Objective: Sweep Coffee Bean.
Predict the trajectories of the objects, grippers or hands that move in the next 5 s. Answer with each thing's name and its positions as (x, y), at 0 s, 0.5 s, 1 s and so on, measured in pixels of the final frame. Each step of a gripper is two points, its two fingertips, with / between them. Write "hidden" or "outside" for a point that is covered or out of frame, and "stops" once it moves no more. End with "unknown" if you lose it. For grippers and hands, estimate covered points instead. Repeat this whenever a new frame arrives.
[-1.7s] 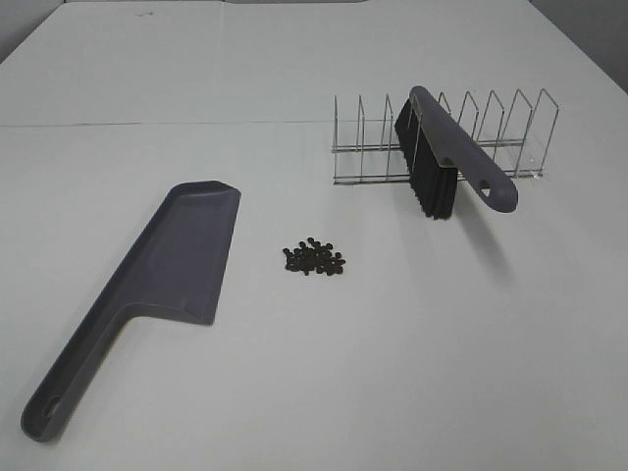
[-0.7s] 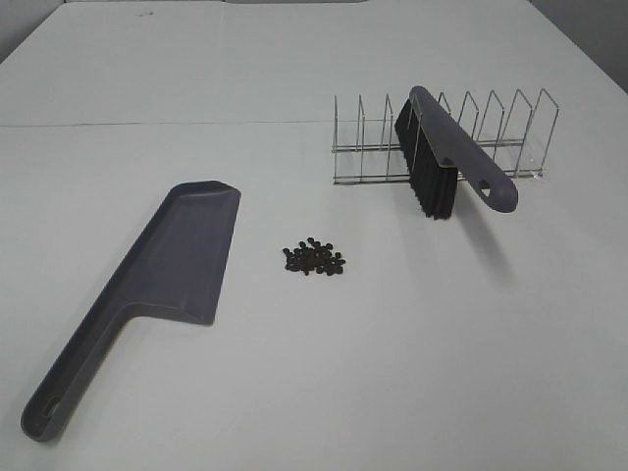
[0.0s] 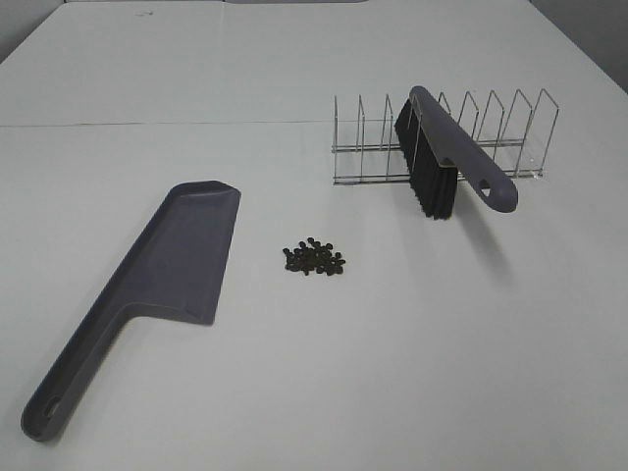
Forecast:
left gripper: outside outside outside outside outside outside outside (19, 329)/(121, 341) (56, 330)/(134, 342) (78, 334)/(130, 346) (81, 338)/(121, 349)

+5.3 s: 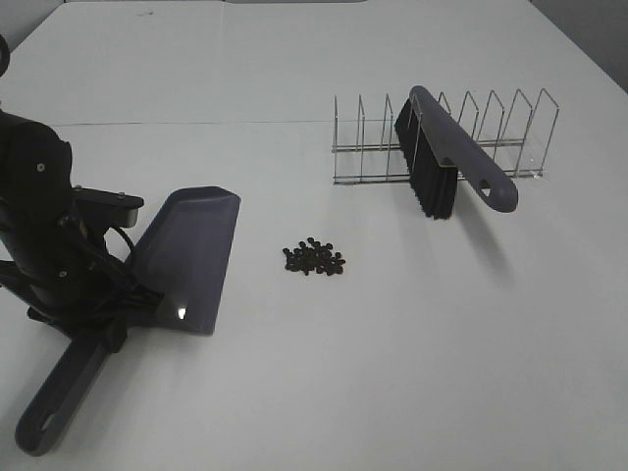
dark gray dustpan: (148, 297) (140, 314) (141, 317) (146, 311) (147, 308) (147, 308) (147, 308) (147, 308) (148, 308) (149, 307) (151, 303)
gray brush with black bristles: (446, 155) (446, 155) (446, 155) (446, 155) (446, 155) (445, 154) (444, 153) (443, 151) (446, 155) (451, 163) (468, 170)
left gripper: (80, 341)/(115, 352) (65, 356)/(101, 367) (65, 360)/(103, 371) (72, 361)/(109, 371) (76, 360)/(113, 369) (76, 360)/(113, 369) (76, 360)/(113, 369) (76, 360)/(113, 369) (77, 360)/(114, 369) (79, 360)/(116, 369) (83, 357)/(120, 366)
right gripper: outside outside (604, 177)/(626, 179) (516, 140)/(595, 141) (434, 140)/(512, 140) (404, 163)/(471, 163) (410, 163)/(464, 162) (416, 163)/(458, 161) (422, 168)/(459, 165) (429, 175)/(465, 172) (445, 182)/(482, 178)

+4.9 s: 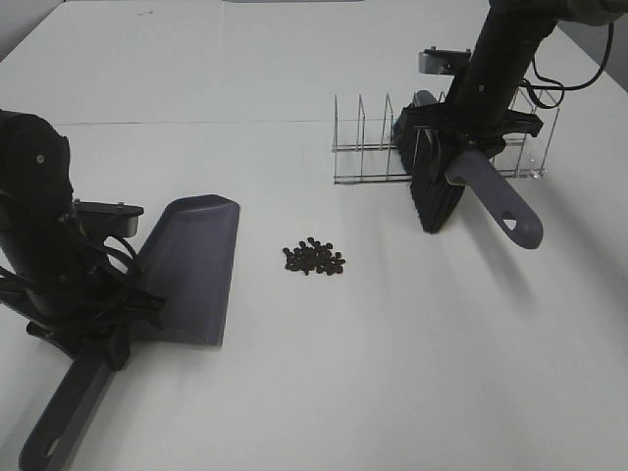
dark gray dustpan: (149, 306) (158, 296) (173, 298) (177, 286) (187, 286) (193, 286) (192, 286) stops
gray brush with black bristles: (454, 169) (506, 173) (538, 167) (547, 177) (520, 227) (474, 279) (392, 305) (317, 281) (258, 245) (328, 209) (402, 200)
dark coffee beans: (314, 257) (314, 257) (314, 257) (314, 257) (314, 257) (314, 257) (310, 257) (282, 258) (222, 259) (218, 258) (213, 254)
left gripper: (80, 360)/(118, 369) (91, 351)/(128, 359) (108, 353)/(144, 361) (114, 333)/(148, 342) (122, 331)/(154, 342) stops
right gripper: (434, 181)/(469, 177) (478, 187)/(517, 182) (519, 190)/(562, 184) (526, 200)/(569, 195) (497, 246)/(535, 239) (448, 286)/(484, 278) (362, 298)/(400, 294) (288, 275)/(328, 277) (237, 234)/(275, 240) (304, 213)/(341, 211) (377, 211)/(415, 205)

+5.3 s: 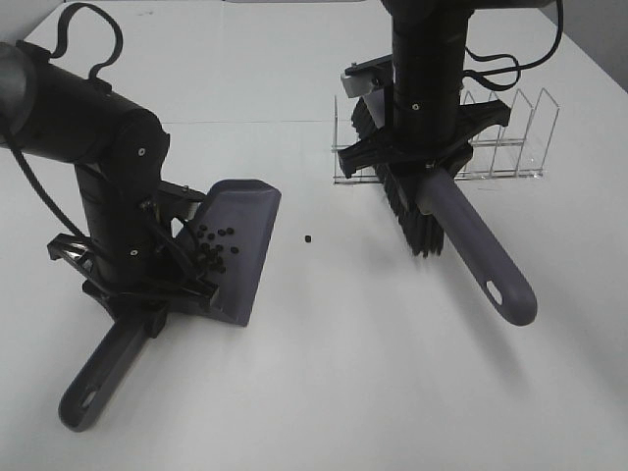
gray brush with black bristles: (431, 204) (398, 219) (358, 232) (331, 240) (345, 223) (360, 206) (427, 206) (520, 222) (531, 221) (505, 208) (487, 192)
right gripper: (407, 214)/(444, 207) (373, 228)/(407, 221) (332, 237)/(369, 234) (300, 245)/(342, 245) (318, 231)/(357, 228) (336, 217)/(372, 210) (402, 218)/(439, 209) (495, 236)/(535, 229) (508, 237)/(547, 230) (481, 217)/(517, 211) (466, 197)/(501, 194)

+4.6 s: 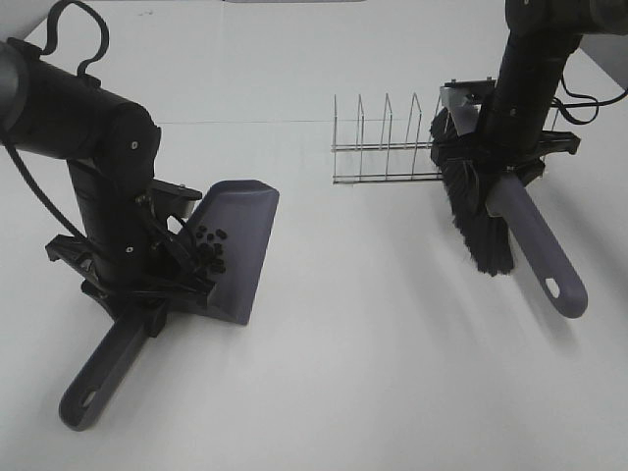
dark gray dustpan: (182, 280) (182, 283) (182, 285) (182, 287) (182, 287) (193, 276) (226, 242) (229, 240) stops
gray brush with black bristles: (500, 205) (484, 188) (479, 176) (478, 167) (478, 163) stops
dark coffee beans: (204, 251) (203, 254) (202, 257) (202, 258) (202, 258) (210, 250) (234, 225) stops
left gripper: (120, 327)/(153, 337) (119, 330)/(152, 340) (119, 334)/(153, 343) (120, 336)/(153, 346) (120, 337)/(154, 347) (133, 325)/(167, 334) (171, 288)/(201, 295) (163, 277)/(211, 287) (141, 253)/(204, 264) (44, 173)/(113, 171) outside
right gripper: (476, 213)/(511, 207) (463, 193)/(499, 190) (457, 183)/(492, 181) (450, 175)/(494, 173) (449, 146)/(506, 146) (480, 119)/(544, 125) (548, 142)/(626, 151) outside outside outside outside

